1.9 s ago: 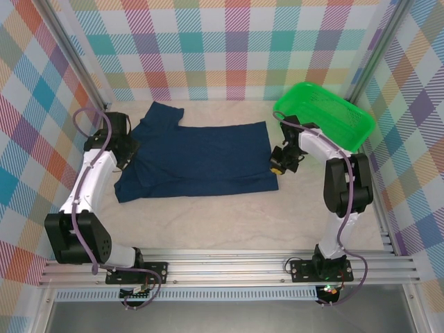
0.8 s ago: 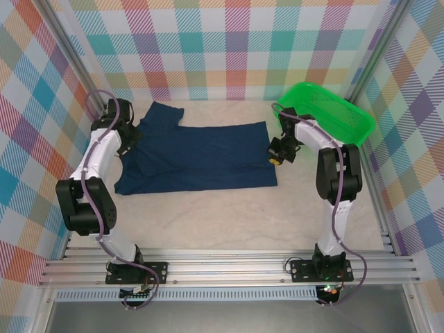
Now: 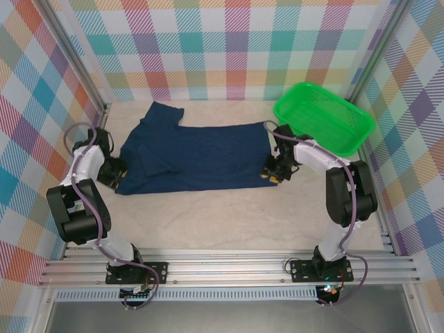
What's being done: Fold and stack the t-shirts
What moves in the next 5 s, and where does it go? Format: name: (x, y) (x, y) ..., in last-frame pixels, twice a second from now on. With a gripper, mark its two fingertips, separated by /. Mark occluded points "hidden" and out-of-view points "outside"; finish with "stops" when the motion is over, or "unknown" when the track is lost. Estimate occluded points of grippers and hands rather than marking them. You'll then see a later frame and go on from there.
navy blue t-shirt: (194, 153) (194, 153) (194, 153) (197, 160) (208, 175) (209, 182) stops
robot's left gripper: (116, 185)/(122, 176) (119, 196)/(120, 185) (121, 195)/(121, 195) (119, 200)/(120, 200) (137, 224)/(137, 224) (129, 228)/(129, 227) (141, 207)/(146, 198) (161, 214)/(165, 206) (164, 201)/(164, 201) (179, 180)/(179, 180) (194, 178)/(195, 177)
robot's right gripper: (265, 176)/(271, 179) (263, 179)/(270, 183) (266, 179)/(271, 182) (272, 188)/(276, 190) (290, 214)/(294, 217) (299, 217)/(304, 220) (281, 190)/(290, 196) (258, 178)/(266, 183) stops

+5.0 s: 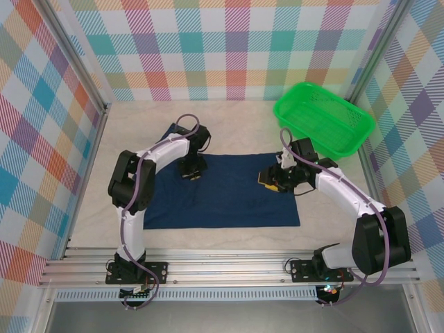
navy blue t-shirt: (210, 184) (209, 183) (208, 183) (206, 185) (203, 188) stops
robot's left gripper: (194, 178)/(195, 177) (168, 182)/(175, 178) (143, 218)/(145, 215) (134, 214)/(136, 212) (122, 219)/(127, 214) (149, 144)/(156, 136) (157, 132)/(164, 125) (158, 127)/(165, 120) (159, 124)/(167, 117) (166, 120)/(174, 115) (168, 128)/(174, 126)
robot's right gripper: (259, 181)/(265, 185) (263, 187)/(269, 191) (272, 204)/(277, 209) (277, 210)/(282, 214) (276, 211)/(284, 215) (278, 156)/(288, 161) (277, 157)/(284, 161) (279, 157)/(283, 159) (282, 159)/(282, 159) (280, 161)/(280, 161) (279, 163)/(279, 163)

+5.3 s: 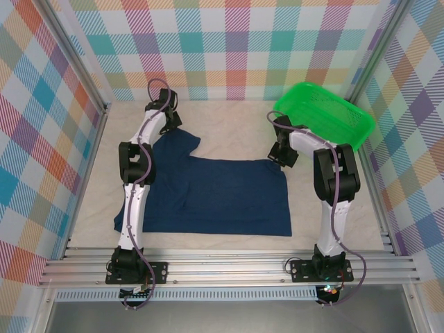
navy blue t-shirt: (202, 189) (201, 189) (202, 194) (204, 205) stops
robot's left gripper: (171, 127)/(171, 127) (163, 123)/(163, 123) (147, 142)/(147, 142) (125, 181)/(125, 181) (122, 200)/(122, 200) (127, 209)/(127, 209) (127, 213)/(127, 212) (125, 198)/(133, 191) (143, 197)/(152, 189) (146, 203)/(155, 197) (150, 198)/(158, 192)
robot's right gripper: (279, 163)/(279, 163) (279, 158)/(280, 158) (281, 164)/(282, 164) (287, 184)/(287, 184) (288, 190)/(288, 190) (287, 193)/(287, 193) (288, 197)/(289, 198) (288, 193)/(292, 195) (272, 193)/(278, 196) stops

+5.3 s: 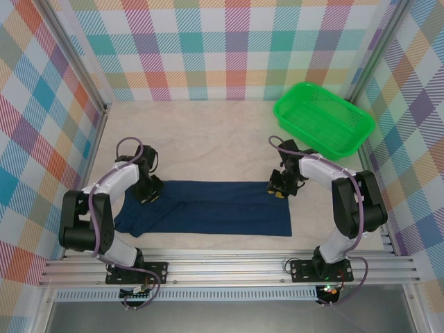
robot's left gripper: (154, 198)/(154, 198) (162, 209)/(162, 209) (162, 217)/(163, 217) (166, 228)/(177, 223) (134, 210)/(141, 204) (131, 206)/(138, 201) (131, 205)/(137, 201) (133, 199)/(133, 198) (130, 187)/(130, 187) (130, 178)/(130, 178) (129, 181)/(129, 181)

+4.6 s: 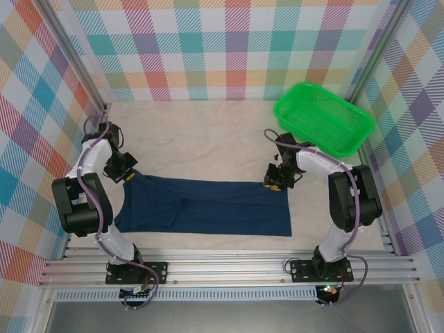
navy blue t-shirt: (203, 205) (203, 206) (203, 207) (203, 207) (203, 207) (204, 208) (205, 208) (206, 208) (206, 208) (210, 202) (223, 184)
robot's left gripper: (130, 177)/(130, 177) (128, 185)/(128, 185) (127, 202)/(128, 201) (122, 207)/(131, 202) (145, 193)/(151, 188) (140, 194)/(148, 188) (157, 212)/(162, 207) (169, 218)/(173, 213) (171, 220)/(176, 215) (170, 218)/(174, 213) (195, 152)/(198, 149)
robot's right gripper: (267, 186)/(272, 188) (267, 186)/(271, 188) (266, 186)/(271, 188) (268, 189)/(273, 191) (265, 189)/(270, 191) (272, 194)/(277, 196) (263, 183)/(268, 185) (261, 188)/(266, 190) (261, 186)/(266, 188) (265, 191)/(269, 192) (271, 201)/(275, 204)

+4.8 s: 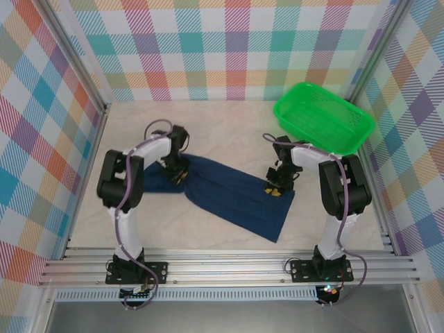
navy blue t-shirt: (215, 192) (234, 173) (231, 173) (231, 173) (231, 173) (231, 173) (231, 173) (230, 173) (230, 164) (230, 153) (230, 150)
robot's left gripper: (178, 182)/(182, 178) (215, 136)/(218, 133) (211, 135)/(217, 128) (194, 189)/(203, 183) (203, 234)/(211, 230) (209, 229)/(210, 228) (209, 228)/(209, 228) (209, 232)/(209, 232) (211, 205)/(211, 205) (207, 163)/(207, 163) (205, 152)/(210, 148)
robot's right gripper: (268, 192)/(273, 194) (253, 214)/(257, 217) (244, 208)/(252, 213) (261, 204)/(270, 209) (260, 226)/(268, 231) (258, 228)/(266, 233) (258, 234)/(262, 236) (256, 234)/(256, 235) (251, 208)/(251, 208) (250, 163)/(250, 163) (249, 150)/(252, 152)

